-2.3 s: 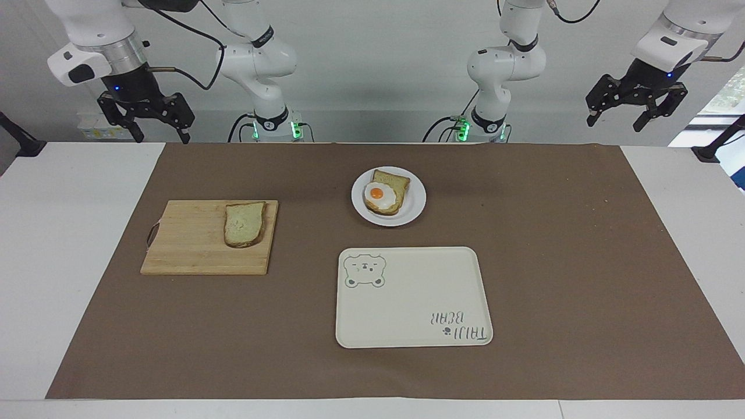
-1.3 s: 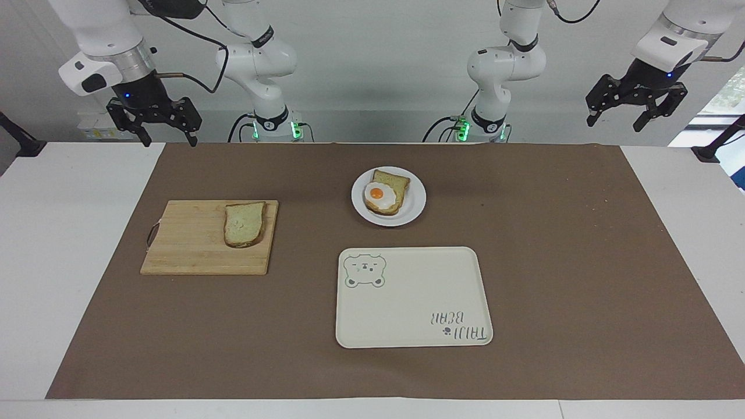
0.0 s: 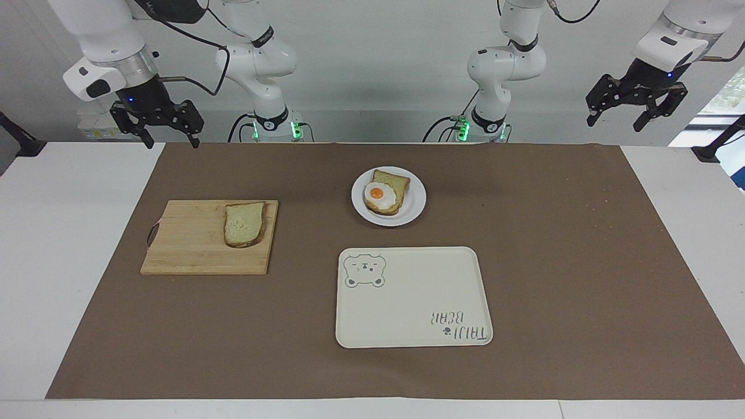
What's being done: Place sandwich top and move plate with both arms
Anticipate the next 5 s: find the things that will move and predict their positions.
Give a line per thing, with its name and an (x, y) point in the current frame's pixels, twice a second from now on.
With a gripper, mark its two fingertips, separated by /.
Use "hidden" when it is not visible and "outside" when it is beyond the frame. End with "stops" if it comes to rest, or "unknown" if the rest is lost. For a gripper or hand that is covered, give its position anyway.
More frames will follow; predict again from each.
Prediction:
robot's right gripper: (152, 145)/(194, 145) (165, 171)/(205, 170) (179, 188)/(217, 187) (196, 208)/(231, 203) (199, 222)/(232, 216) (202, 227)/(234, 221) (208, 231)/(239, 226) (214, 231)/(236, 227) (225, 231)/(230, 230) stops

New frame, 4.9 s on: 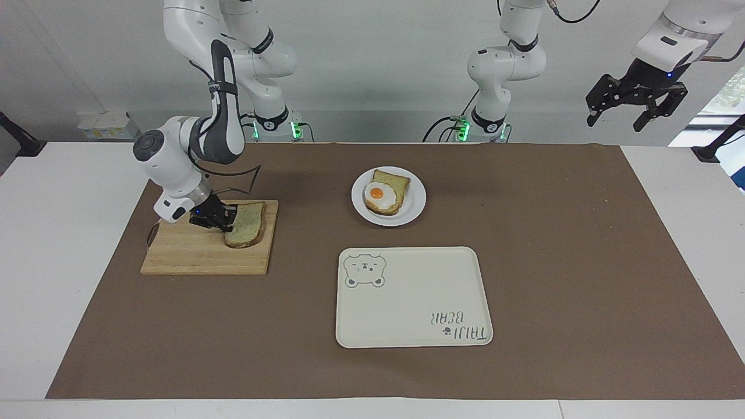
plain bread slice: (243, 225) (238, 205) (232, 188) (231, 185) (269, 185) (328, 189) (364, 185) (389, 188) stops
robot's right gripper: (226, 230)/(228, 229) (219, 209)/(222, 209) (212, 190)/(215, 189) (209, 188)/(212, 187) (252, 187)/(255, 187) (309, 190)/(312, 189) (349, 185)/(352, 185) (373, 192)/(375, 192) (376, 199)/(382, 198) (344, 211)/(373, 205) (307, 203)/(340, 200)

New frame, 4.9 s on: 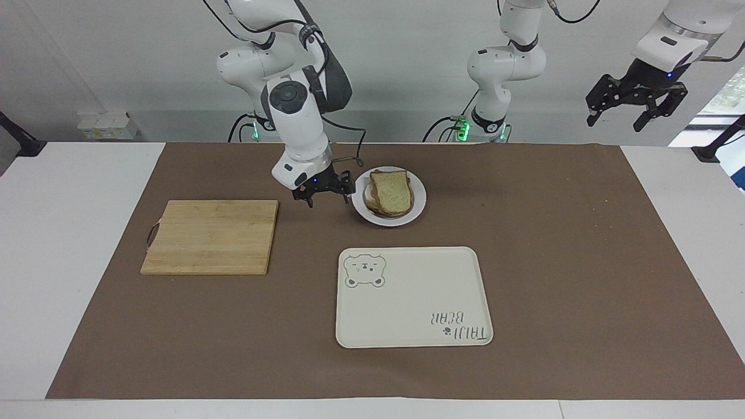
plain bread slice: (391, 192) (391, 192) (391, 192) (391, 192) (391, 192) (391, 192) (391, 192) (391, 192) (389, 192) (401, 205) (436, 239)
white round plate: (389, 196) (389, 196) (389, 196) (389, 196) (389, 196) (389, 196) (389, 196) (389, 196) (386, 196) (400, 209) (434, 245)
bread slice with fried egg: (387, 192) (387, 192) (387, 192) (387, 192) (387, 192) (387, 192) (387, 192) (386, 192) (384, 193) (398, 207) (431, 242)
robot's left gripper: (592, 123)/(636, 127) (584, 115)/(626, 119) (568, 115)/(606, 122) (505, 149)/(533, 160) (437, 175)/(458, 185) (414, 180)/(430, 190) (410, 183)/(423, 191) (413, 188)/(419, 192) (414, 189)/(416, 190) (431, 196)/(432, 197) (475, 227)/(475, 227)
robot's right gripper: (313, 206)/(346, 202) (280, 192)/(313, 191) (240, 192)/(272, 191) (208, 188)/(238, 192) (179, 184)/(214, 187) (152, 168)/(192, 171) (145, 151)/(188, 152) stops

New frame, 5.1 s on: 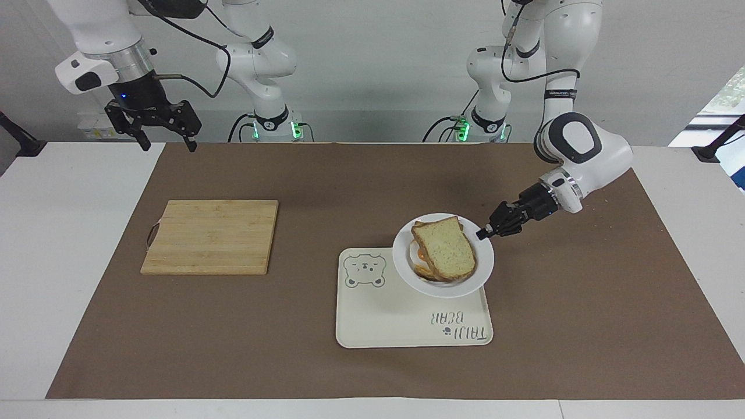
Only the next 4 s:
plain bread slice: (445, 248) (436, 295) (428, 309) stops
white round plate: (442, 255) (436, 302) (426, 315) stops
bread slice with fried egg: (440, 251) (433, 297) (424, 309) stops
robot's left gripper: (480, 239)/(480, 240) (471, 281)/(471, 281) (459, 294)/(466, 297) (485, 282)/(509, 293) (517, 267)/(551, 278) (605, 193)/(650, 202) (604, 127)/(650, 137) (594, 126)/(638, 133) (590, 122)/(635, 128)

